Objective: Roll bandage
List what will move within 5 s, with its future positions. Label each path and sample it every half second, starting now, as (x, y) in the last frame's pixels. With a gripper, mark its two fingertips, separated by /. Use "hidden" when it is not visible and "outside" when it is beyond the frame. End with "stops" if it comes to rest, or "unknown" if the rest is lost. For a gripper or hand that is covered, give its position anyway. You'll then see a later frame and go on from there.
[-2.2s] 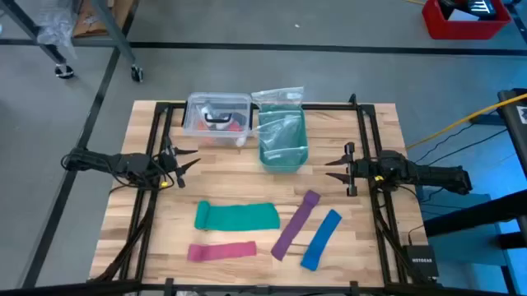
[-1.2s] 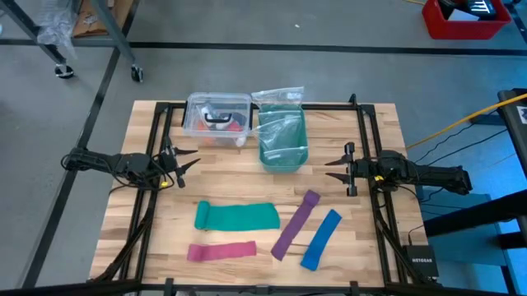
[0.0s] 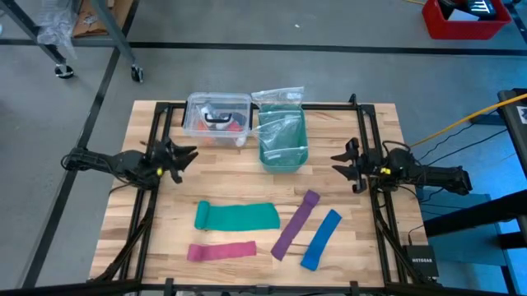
robot's left gripper: (198, 149)/(200, 154) (201, 150)/(201, 153) (243, 178)/(243, 183) (277, 224)/(278, 228) (284, 232)/(284, 233) (282, 242)/(282, 242) (278, 245)/(278, 245) (275, 247)/(275, 247) stops
robot's right gripper: (332, 167)/(331, 159) (339, 169)/(337, 160) (323, 173)/(322, 165) (320, 193)/(318, 190) (320, 188)/(319, 188) (321, 185)/(321, 185) (320, 188)/(320, 188) (317, 194)/(317, 194) (315, 196)/(315, 196) (312, 208)/(312, 208) (307, 195)/(307, 194)

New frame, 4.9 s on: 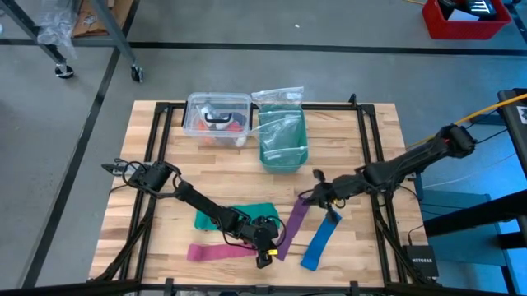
purple bandage: (294, 225) (293, 226) (292, 228) (289, 233) (286, 236) (285, 237) (285, 238) (284, 238) stops
robot's left gripper: (273, 249)/(273, 249) (273, 250)/(273, 250) (274, 250)/(274, 250) (274, 252)/(274, 252) (272, 253)/(272, 253) (269, 256)/(269, 256) (269, 257)/(269, 257) (269, 257)/(269, 257) (271, 254)/(271, 254) (271, 254)/(271, 254) (272, 258)/(273, 263)
robot's right gripper: (303, 203)/(303, 203) (316, 188)/(316, 188) (311, 198)/(311, 198) (300, 212)/(300, 212) (303, 223)/(303, 223) (296, 205)/(296, 204) (295, 214)/(295, 214) (294, 226)/(294, 226) (292, 230)/(292, 230) (284, 232)/(284, 232) (288, 216)/(288, 216)

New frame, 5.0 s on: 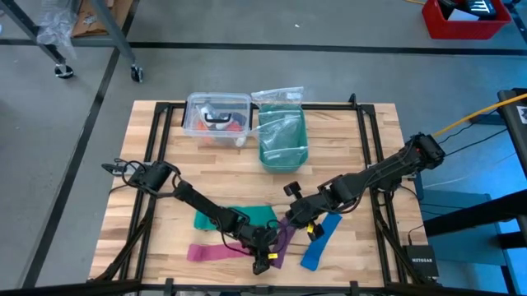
purple bandage: (282, 242) (282, 242) (282, 242) (282, 243) (282, 243) (282, 243) (282, 243) (291, 241) (297, 229) (296, 191) (295, 183)
robot's left gripper: (272, 258)/(273, 263) (282, 252)/(283, 257) (289, 234)/(288, 240) (274, 215)/(275, 221) (276, 217)/(277, 223) (280, 220)/(280, 226) (282, 222)/(282, 227) (285, 229)/(285, 230) (292, 223)/(292, 223) (290, 196)/(290, 196) (287, 190)/(287, 190)
robot's right gripper: (288, 216)/(288, 216) (294, 207)/(294, 207) (309, 195)/(309, 194) (311, 195)/(311, 195) (310, 198)/(310, 198) (308, 199)/(308, 199) (308, 199)/(308, 199) (307, 199)/(307, 199) (315, 186)/(314, 185) (321, 183)/(321, 183) (315, 194)/(312, 184)

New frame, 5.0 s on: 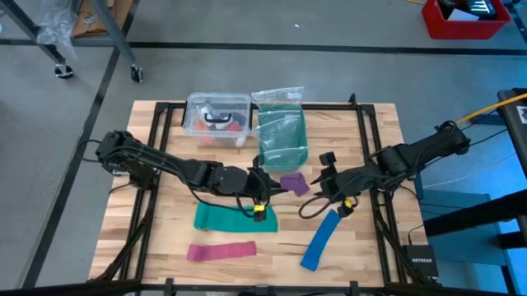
purple bandage: (295, 183) (295, 185) (295, 186) (296, 187) (291, 191) (288, 193) (288, 195) (287, 197) (287, 206) (286, 210) (280, 193)
robot's left gripper: (287, 190)/(287, 190) (284, 197)/(284, 197) (288, 195)/(288, 195) (287, 191)/(287, 191) (285, 188)/(285, 188) (282, 192)/(282, 192) (283, 203)/(283, 204) (283, 207)/(283, 207) (281, 215)/(281, 215) (280, 221)/(280, 221) (276, 196)/(276, 197)
robot's right gripper: (315, 194)/(312, 184) (314, 194)/(311, 184) (311, 199)/(307, 188) (309, 204)/(309, 203) (296, 214)/(295, 214) (288, 210)/(288, 210) (282, 193)/(282, 192) (283, 194)/(282, 193) (284, 194)/(281, 182) (287, 182)/(286, 171) (307, 167)/(305, 157)

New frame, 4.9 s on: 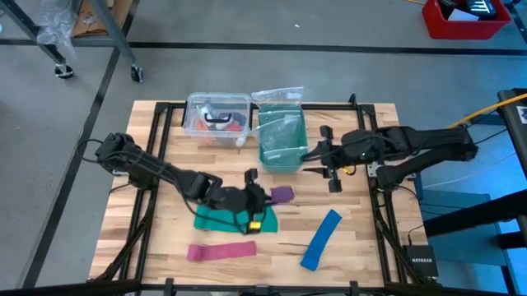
purple bandage: (282, 195) (275, 186) (275, 190) (275, 191) (273, 194) stops
robot's left gripper: (277, 201)/(277, 202) (273, 192)/(273, 192) (273, 196)/(273, 196) (272, 194)/(274, 199) (270, 197)/(273, 204) (270, 196)/(273, 202) (260, 188)/(264, 194) (273, 183)/(275, 191) (279, 182)/(281, 191) stops
robot's right gripper: (304, 169)/(303, 158) (311, 167)/(309, 157) (311, 168)/(310, 157) (311, 168)/(310, 157) (312, 168)/(311, 158) (312, 168)/(311, 158) (315, 169)/(313, 159) (314, 161)/(313, 152) (312, 148)/(310, 139) (311, 147)/(309, 138) (309, 152)/(307, 144)

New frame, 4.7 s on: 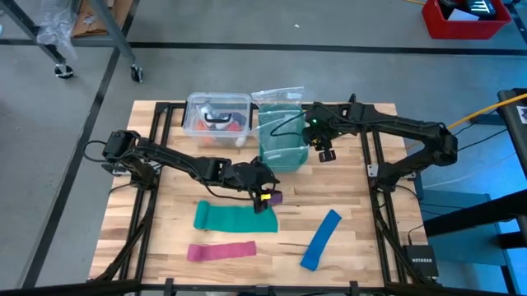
clear plastic zip bag: (281, 137) (281, 138) (281, 139) (281, 140) (282, 140) (290, 145) (296, 151) (298, 156) (307, 162) (316, 167) (307, 173)
robot's left gripper: (279, 183)/(280, 192) (279, 183)/(280, 192) (279, 183)/(280, 192) (280, 183)/(281, 192) (283, 177)/(285, 185) (295, 169)/(295, 179) (293, 179)/(294, 189) (291, 199)/(290, 210) (290, 204)/(289, 214) (292, 198)/(291, 208) (303, 186)/(303, 195)
robot's right gripper: (312, 145)/(310, 136) (306, 152)/(304, 144) (308, 151)/(306, 145) (308, 147)/(308, 146) (309, 141)/(309, 141) (326, 139)/(326, 139) (329, 138)/(329, 137) (329, 148)/(329, 148) (327, 174)/(327, 174) (350, 169)/(350, 169) (342, 176)/(342, 175)

